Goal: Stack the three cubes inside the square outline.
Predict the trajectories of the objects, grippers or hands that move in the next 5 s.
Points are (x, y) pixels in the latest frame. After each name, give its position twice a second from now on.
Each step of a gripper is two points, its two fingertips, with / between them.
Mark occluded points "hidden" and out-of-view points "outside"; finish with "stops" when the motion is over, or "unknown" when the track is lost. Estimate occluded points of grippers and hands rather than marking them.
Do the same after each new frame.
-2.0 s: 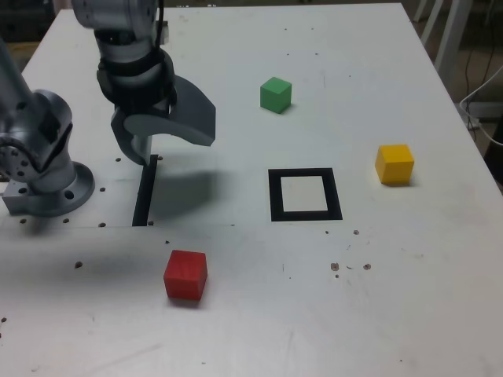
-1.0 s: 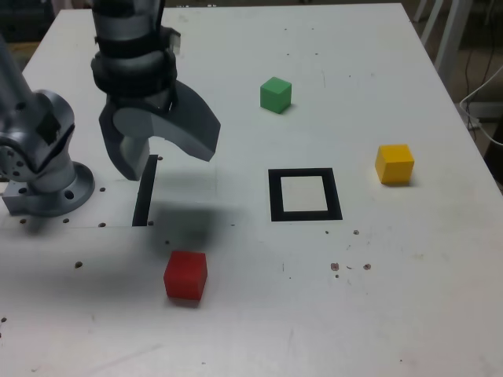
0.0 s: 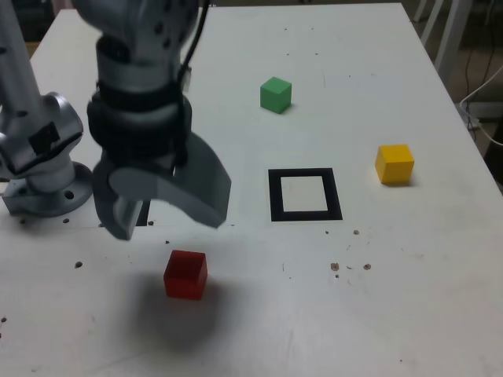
red cube: (186, 275) (186, 275) (186, 275) (187, 274) (189, 273) (198, 261) (212, 243) (231, 224) (259, 204) (287, 185) (299, 179)
gripper: (221, 235)/(136, 222) (219, 269)/(138, 256) (221, 290)/(152, 277) (227, 294)/(169, 282) (213, 289)/(173, 281) (199, 287)/(177, 283) (201, 268)/(180, 264) (259, 228)/(238, 226) (311, 181)/(292, 180) (305, 183)/(287, 183) (322, 194)/(290, 193)

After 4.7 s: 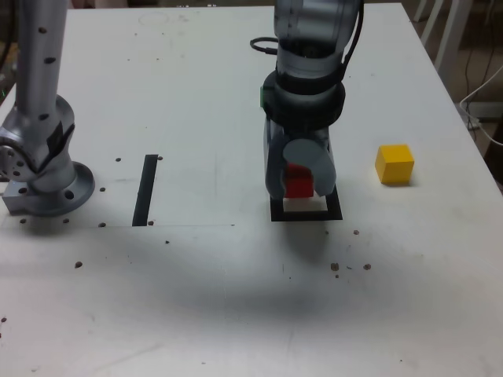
red cube: (298, 177) (300, 181) (301, 186) stops
yellow cube: (395, 164) (395, 164) (395, 164) (395, 164) (395, 164) (395, 164) (395, 164) (395, 164) (391, 165) (388, 166) (377, 145)
gripper: (307, 188)/(289, 187) (337, 194)/(287, 192) (352, 184)/(282, 183) (351, 182)/(280, 181) (382, 134)/(305, 136) (431, 125)/(358, 128) (425, 145)/(362, 147) (419, 167)/(363, 167) (387, 168)/(369, 170) (384, 170)/(372, 172) (381, 171)/(370, 172)

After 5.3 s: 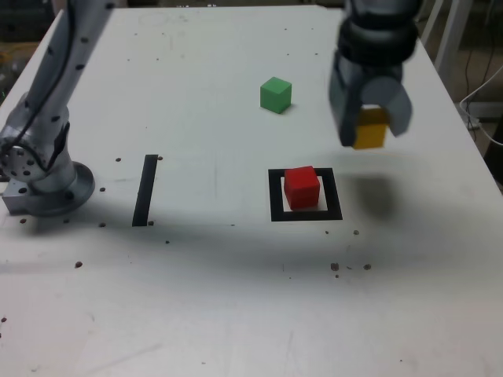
yellow cube: (369, 129) (299, 141) (308, 153) (307, 157) (307, 160) stops
gripper: (363, 132)/(351, 133) (298, 150)/(286, 150) (306, 159)/(294, 160) (308, 166)/(293, 167) (317, 170)/(288, 171) (353, 159)/(287, 163) (350, 158)/(284, 162) (332, 142)/(263, 143) (304, 91)/(239, 89) (287, 65)/(230, 60) (283, 89)/(230, 66)

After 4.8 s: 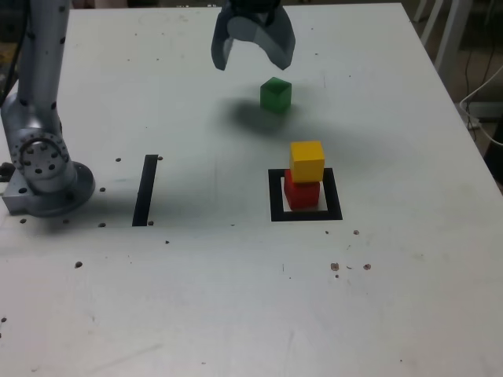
green cube: (276, 95) (276, 95) (276, 95) (280, 96) (284, 96) (291, 85) (285, 74) (283, 85) (287, 106) (292, 122) (295, 128)
gripper: (281, 80)/(227, 61) (303, 110)/(253, 87) (302, 110)/(261, 90) (295, 112)/(270, 102) (281, 104)/(274, 101) (283, 98)/(277, 96) (286, 80)/(278, 78) (275, 93)/(266, 92) (287, 117)/(278, 116) (287, 133)/(279, 132) (292, 136)/(283, 135)

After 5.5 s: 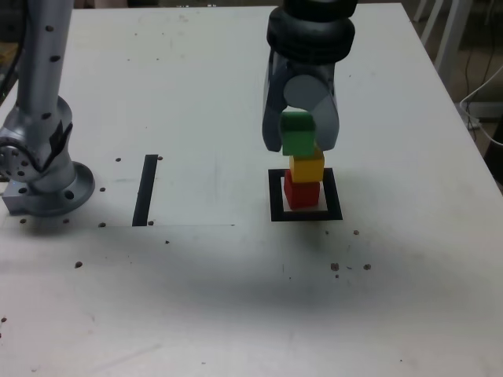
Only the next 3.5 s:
gripper: (296, 143)/(285, 142) (307, 149)/(294, 148) (358, 152)/(286, 145) (358, 140)/(282, 134) (321, 130)/(241, 122) (234, 116)/(156, 108) (178, 153)/(105, 141) (217, 165)/(148, 157)

